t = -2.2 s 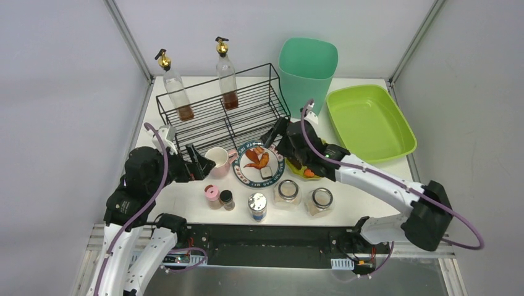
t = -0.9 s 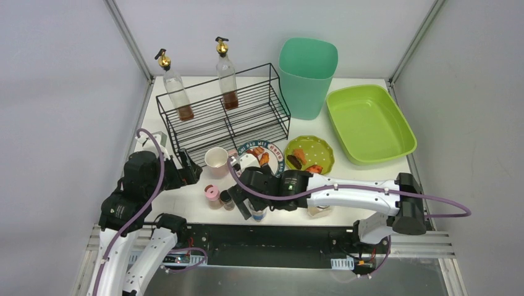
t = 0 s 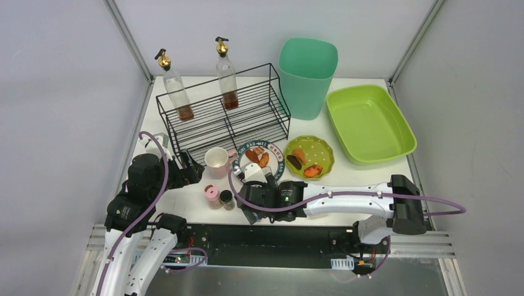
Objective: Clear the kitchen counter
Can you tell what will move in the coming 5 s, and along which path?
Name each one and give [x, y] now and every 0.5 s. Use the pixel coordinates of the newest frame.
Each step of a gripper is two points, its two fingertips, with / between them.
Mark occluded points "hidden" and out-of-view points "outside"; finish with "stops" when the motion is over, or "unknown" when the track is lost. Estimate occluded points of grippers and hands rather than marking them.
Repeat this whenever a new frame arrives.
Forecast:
blue-label shaker with silver lid: [258, 207] hidden hidden hidden [258, 119] [256, 95] [257, 67] [257, 62] [257, 66] [256, 75] [255, 80]
robot's right gripper: [250, 211]/[269, 198] [247, 210]/[265, 198] [250, 207]/[264, 198] [240, 192]/[257, 184] [256, 130]/[275, 126] [254, 85]/[272, 82] [251, 56]/[269, 54] [254, 54]/[270, 53] [255, 62]/[270, 60] [252, 64]/[267, 63] [251, 73]/[265, 72]

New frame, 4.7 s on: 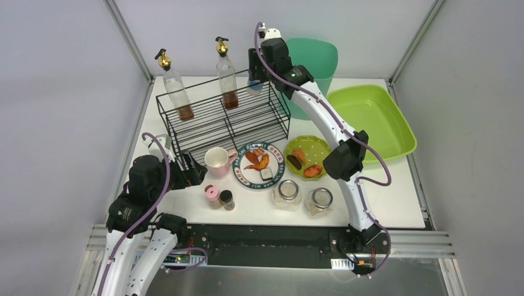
glass jar of pale grains: [287, 194] [287, 194] [287, 194] [287, 194] [287, 194] [287, 194] [287, 194] [287, 194] [287, 194] [282, 171] [273, 138]
robot's right gripper: [251, 71]/[266, 69] [250, 74]/[265, 72] [243, 74]/[266, 72] [250, 80]/[274, 78] [274, 122]/[299, 117] [278, 175]/[302, 167] [277, 190]/[301, 182] [276, 195]/[299, 187] [278, 192]/[296, 186] [276, 180]/[294, 174] [264, 134]/[284, 129]

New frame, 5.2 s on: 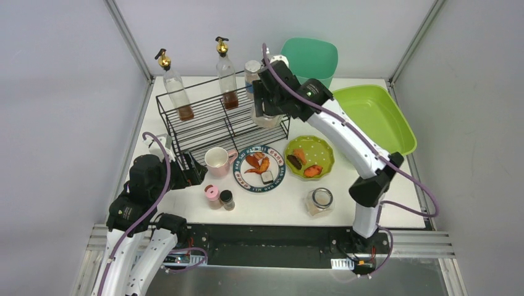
glass jar of pale grains: [266, 114] [264, 106] [264, 105] [262, 104] stops
robot's right gripper: [260, 109]/[280, 106] [259, 103]/[277, 100] [258, 101]/[276, 99] [253, 99]/[275, 98] [254, 103]/[279, 101] [294, 137]/[322, 136] [322, 175]/[349, 179] [317, 189]/[344, 193] [310, 195]/[336, 198] [308, 195]/[331, 197] [309, 191]/[328, 192]

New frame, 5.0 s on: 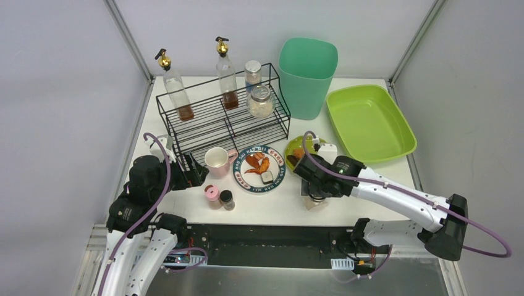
glass jar of beige grains: [315, 195] [283, 160] [259, 130] [241, 115] [239, 112] stops
robot's left gripper: [185, 171]/[207, 169] [185, 171]/[208, 168] [185, 171]/[208, 168] [185, 171]/[208, 168] [185, 171]/[208, 168] [185, 171]/[208, 168] [185, 171]/[208, 168] [193, 176]/[215, 172] [193, 189]/[214, 180] [193, 194]/[215, 184] [199, 195]/[222, 185]
robot's right gripper: [308, 190]/[328, 190] [281, 154]/[302, 151] [248, 121]/[268, 117] [233, 107]/[253, 105] [233, 107]/[251, 105] [232, 105]/[251, 103] [225, 107]/[249, 105] [233, 121]/[259, 116] [246, 151]/[272, 145] [257, 168]/[283, 163] [264, 178]/[288, 173]

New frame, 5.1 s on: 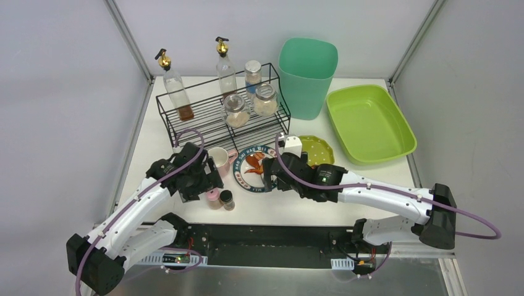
pink-lidded spice shaker: [213, 196] [213, 196] [210, 186] [208, 160] [212, 133] [206, 122] [210, 125] [211, 124] [211, 124] hidden [211, 124]
robot's left gripper: [199, 196]/[222, 186] [206, 195]/[217, 190] [203, 182]/[215, 178] [199, 160]/[212, 156] [205, 130]/[219, 128] [199, 118]/[212, 115] [205, 121]/[217, 118] [202, 121]/[219, 117] [201, 119]/[224, 115] [210, 154]/[234, 156] [211, 184]/[235, 187]
robot's right gripper: [265, 179]/[290, 174] [266, 181]/[290, 176] [266, 183]/[290, 179] [266, 185]/[291, 180] [265, 187]/[290, 182] [265, 189]/[289, 184] [263, 190]/[288, 185] [263, 191]/[288, 186] [264, 191]/[288, 186] [266, 190]/[291, 185] [272, 190]/[296, 187]

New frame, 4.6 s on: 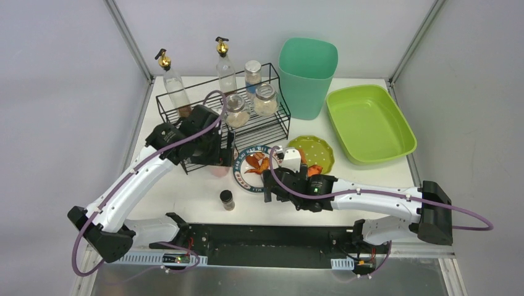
black-lidded pepper shaker: [227, 200] [227, 200] [227, 200] [227, 199] [229, 186] [223, 170] [205, 151] [189, 133] stops
robot's left gripper: [209, 161]/[234, 164] [213, 186]/[236, 189] [215, 191]/[236, 194] [219, 196]/[232, 197] [222, 192]/[232, 194] [221, 159]/[231, 161] [193, 133]/[204, 132] [181, 130]/[192, 127] [182, 129]/[192, 126] [179, 129]/[198, 125] [179, 129]/[200, 123]
robot's right gripper: [267, 190]/[291, 185] [272, 190]/[296, 187] [274, 192]/[298, 189] [274, 193]/[298, 191] [273, 194]/[298, 191] [273, 195]/[297, 193] [272, 198]/[297, 195] [274, 201]/[297, 199] [275, 203]/[298, 200] [274, 203]/[297, 201] [269, 197]/[293, 194]

